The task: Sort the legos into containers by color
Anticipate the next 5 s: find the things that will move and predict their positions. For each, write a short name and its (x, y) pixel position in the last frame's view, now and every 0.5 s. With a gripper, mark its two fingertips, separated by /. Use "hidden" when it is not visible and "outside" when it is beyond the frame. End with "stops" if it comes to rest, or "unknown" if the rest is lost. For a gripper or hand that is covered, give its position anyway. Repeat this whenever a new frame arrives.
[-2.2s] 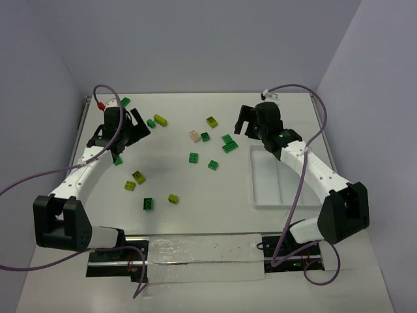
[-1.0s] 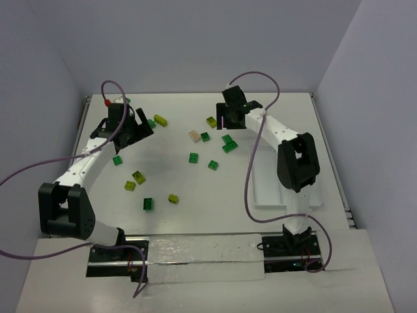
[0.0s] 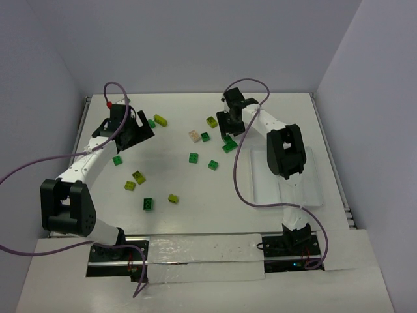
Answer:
green rectangular lego brick: (227, 139) (226, 138) (224, 127) (234, 122) (250, 125) (256, 130) (260, 135) (263, 137) (262, 147) (263, 153) (263, 153)
robot's right gripper: (222, 138)/(233, 136) (223, 141)/(229, 140) (219, 130)/(226, 129) (227, 121)/(234, 121) (247, 129)/(254, 130) (258, 139)/(265, 141) (258, 140)/(265, 142) (259, 140)/(266, 141) (261, 148)/(268, 150) (256, 148)/(272, 153) (221, 139)/(238, 140)

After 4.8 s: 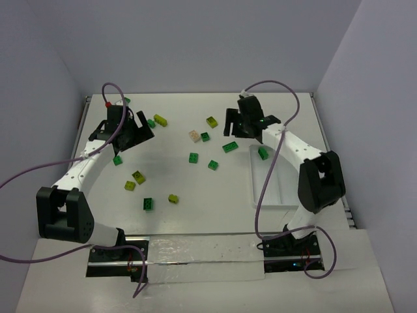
long green lego brick: (230, 147) (230, 147) (230, 147) (228, 145) (226, 145) (225, 147) (228, 144) (248, 146) (265, 161) (265, 165) (265, 168)
robot's right gripper: (226, 132)/(242, 134) (219, 143)/(235, 145) (219, 143)/(236, 149) (217, 140)/(233, 145) (219, 142)/(228, 144) (220, 144)/(233, 146) (226, 148)/(233, 148) (263, 152)/(269, 154) (255, 154)/(268, 157) (208, 157)/(226, 155) (206, 163)/(224, 162)

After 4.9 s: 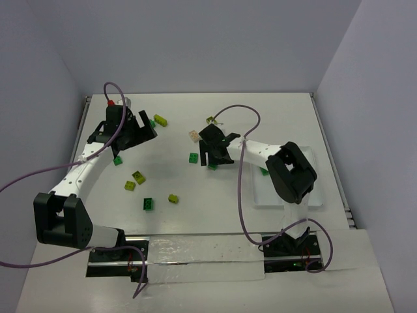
small green square lego brick: (213, 165) (215, 165) (216, 165) (238, 163) (257, 170) (257, 172) hidden hidden hidden hidden (257, 172)
robot's right gripper: (206, 164)/(224, 162) (211, 164)/(223, 164) (215, 163)/(222, 163) (256, 154)/(263, 156) (255, 160)/(270, 165) (200, 147)/(218, 147) (184, 156)/(200, 155) (186, 158)/(196, 157) (187, 156)/(194, 156) (204, 151)/(211, 151) (261, 159)/(268, 161)

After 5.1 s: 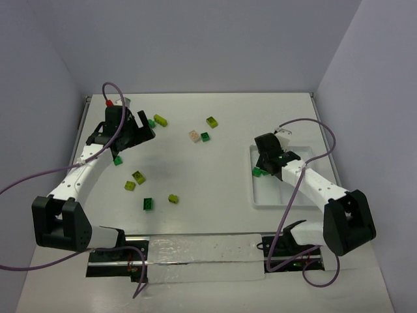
small green square lego brick: (205, 137) (205, 137) (205, 137) (205, 137) (205, 137) (207, 139) hidden hidden (258, 158) stops
robot's left gripper: (135, 141)/(154, 133) (134, 141)/(154, 134) (134, 142)/(154, 134) (134, 142)/(154, 135) (133, 142)/(153, 135) (133, 142)/(153, 135) (133, 142)/(153, 135) (135, 142)/(154, 135) (135, 141)/(155, 134) (136, 128)/(155, 119) (112, 114)/(129, 105)
robot's right gripper: (264, 163)/(271, 165) (252, 151)/(265, 156) (207, 136)/(222, 136) (199, 141)/(212, 138) (201, 141)/(213, 139) (203, 139)/(210, 138) (219, 144)/(227, 144) (258, 160)/(265, 162) (251, 155)/(268, 159) (254, 142)/(272, 147) (253, 140)/(272, 145)

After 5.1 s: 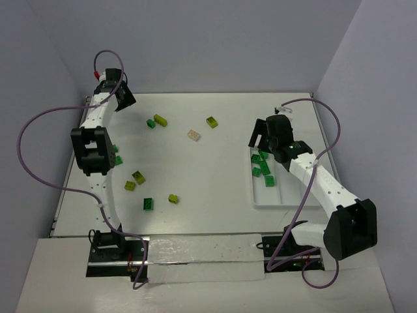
robot's left gripper: (111, 114)/(129, 105) (115, 110)/(133, 105) (113, 108)/(129, 103) (118, 105)/(134, 102) (127, 104)/(135, 103) (128, 108)/(134, 107) (125, 106)/(132, 104) (164, 133)/(172, 133) (200, 163)/(207, 164) (200, 173)/(218, 174) (158, 139)/(177, 133)
robot's right gripper: (253, 140)/(272, 145) (248, 140)/(267, 145) (246, 138)/(265, 143) (246, 138)/(265, 142) (246, 138)/(265, 142) (245, 139)/(264, 143) (239, 139)/(259, 141) (247, 141)/(268, 144) (249, 147)/(270, 151) (249, 153)/(270, 157) (219, 168)/(239, 168)

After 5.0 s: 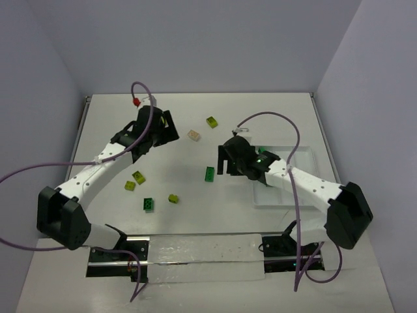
long green lego brick: (209, 174) (208, 174) (209, 172) (238, 159) (268, 165) (271, 167) stops
robot's left gripper: (158, 139)/(177, 133) (146, 144)/(165, 137) (147, 147)/(166, 141) (148, 147)/(167, 141) (149, 149)/(168, 142) (149, 138)/(169, 131) (143, 126)/(157, 118) (143, 125)/(154, 117) (143, 129)/(152, 123) (146, 128)/(150, 126) (151, 131)/(155, 129)
robot's right gripper: (219, 168)/(239, 168) (201, 175)/(219, 174) (204, 173)/(211, 172) (251, 149)/(259, 151) (265, 160)/(273, 163) (260, 158)/(277, 164) (260, 149)/(278, 155) stops

